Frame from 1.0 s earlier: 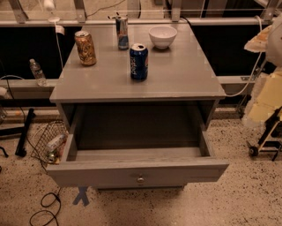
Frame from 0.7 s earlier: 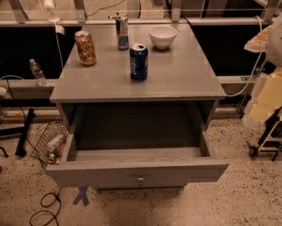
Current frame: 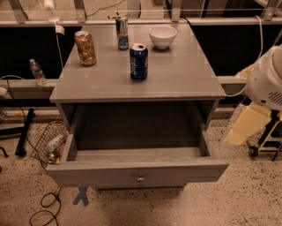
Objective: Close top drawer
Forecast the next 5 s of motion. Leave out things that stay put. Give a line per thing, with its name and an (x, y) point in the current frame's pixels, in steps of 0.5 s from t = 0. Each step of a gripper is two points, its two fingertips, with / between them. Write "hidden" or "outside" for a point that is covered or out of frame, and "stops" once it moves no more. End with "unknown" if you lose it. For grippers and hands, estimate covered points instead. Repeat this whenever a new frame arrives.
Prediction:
gray wooden drawer: (138, 145) (138, 145) (138, 145) (138, 145) (138, 145) (138, 145) (138, 145) (138, 142) (138, 135) (138, 125) (138, 118)
robot gripper with yellow fingers: (236, 76)/(226, 144) (235, 99)/(220, 161) (238, 105)/(219, 166) (221, 159)/(204, 191) (199, 196)/(193, 205) (194, 195)/(191, 199) (198, 184)/(195, 188) (199, 169)/(195, 172) (197, 155)/(193, 158) (189, 139)/(185, 141) (185, 130)/(181, 132)

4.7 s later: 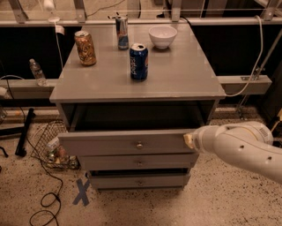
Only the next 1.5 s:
gray wooden drawer: (138, 122) (138, 116) stops
robot gripper with yellow fingers: (187, 135)/(184, 137) (183, 128)/(180, 130) (182, 125)/(178, 128) (182, 125)/(178, 128)

